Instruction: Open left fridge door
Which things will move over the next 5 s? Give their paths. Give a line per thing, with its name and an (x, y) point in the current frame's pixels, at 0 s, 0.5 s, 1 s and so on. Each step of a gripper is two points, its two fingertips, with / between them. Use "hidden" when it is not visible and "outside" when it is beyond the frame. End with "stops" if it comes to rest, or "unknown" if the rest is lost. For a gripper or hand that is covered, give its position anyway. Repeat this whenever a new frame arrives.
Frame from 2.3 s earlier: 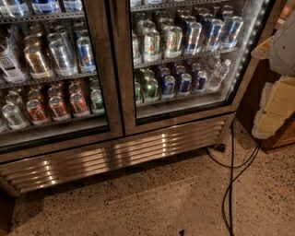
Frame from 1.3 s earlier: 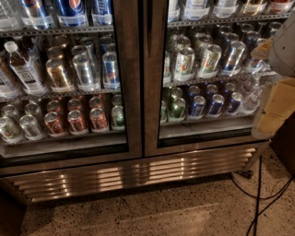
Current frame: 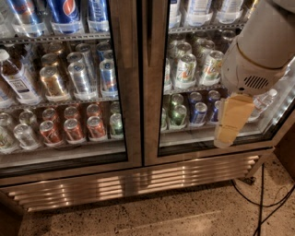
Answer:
robot gripper: (224, 76)/(221, 145) (222, 76)/(224, 145) (216, 75)/(232, 144) (212, 82)/(229, 156) (208, 90)/(226, 168) (205, 96)/(224, 176) (201, 96)/(224, 176) (194, 99)/(225, 175) (196, 96)/(232, 174) (202, 89)/(242, 174) (214, 76)/(256, 176)

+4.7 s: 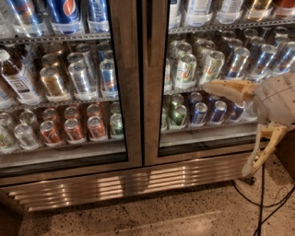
steel-framed glass fridge door: (70, 88) (70, 88) (70, 88) (70, 88) (70, 88) (70, 88) (70, 88) (70, 88) (70, 88) (72, 89) (81, 94)
robot gripper: (204, 87)/(245, 174) (213, 76)/(255, 175) (210, 77)/(252, 173) (204, 79)/(246, 171) (188, 80)/(228, 173) (167, 81)/(206, 177) (159, 81)/(197, 178) (168, 80)/(191, 180) (168, 71)/(185, 176) (164, 63)/(181, 173) (164, 63)/(180, 173)

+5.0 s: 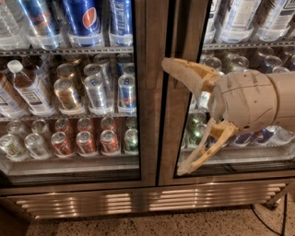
steel-framed glass fridge door: (81, 94) (81, 94) (81, 94) (85, 93) (98, 90) (98, 90) (97, 90) (97, 90) (96, 88) (91, 89) (76, 94)
robot gripper: (164, 63)/(180, 173) (162, 59)/(178, 164) (160, 53)/(174, 146) (162, 49)/(172, 136) (171, 48)/(171, 136) (170, 48)/(166, 128) (170, 48)/(153, 103) (168, 49)/(153, 86) (164, 49)/(153, 81) (161, 53)/(153, 78) (156, 62)/(152, 79)

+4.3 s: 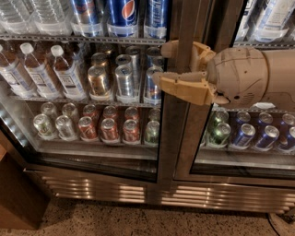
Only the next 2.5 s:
steel-framed glass fridge door: (95, 88) (81, 92) (66, 97) (56, 102) (54, 107) (53, 111)
robot gripper: (162, 50)/(154, 78) (158, 59)/(152, 78) (153, 68)/(151, 79) (150, 73)/(150, 82) (150, 69)/(149, 90) (150, 65)/(149, 98)

